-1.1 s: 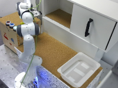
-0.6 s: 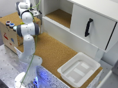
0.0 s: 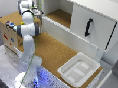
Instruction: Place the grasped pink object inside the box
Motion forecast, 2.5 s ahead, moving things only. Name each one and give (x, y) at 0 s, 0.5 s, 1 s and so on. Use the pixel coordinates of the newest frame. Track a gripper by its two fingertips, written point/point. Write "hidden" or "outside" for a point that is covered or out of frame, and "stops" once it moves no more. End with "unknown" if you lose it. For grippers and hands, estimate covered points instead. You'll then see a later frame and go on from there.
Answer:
pink block: hidden (37, 23) (46, 30) (59, 42) (67, 53) (73, 63)
gripper: (32, 17)/(29, 18) (39, 20)/(36, 20) (48, 28)/(46, 27) (60, 40)/(58, 38) (70, 52)/(69, 50) (76, 61)/(75, 59)

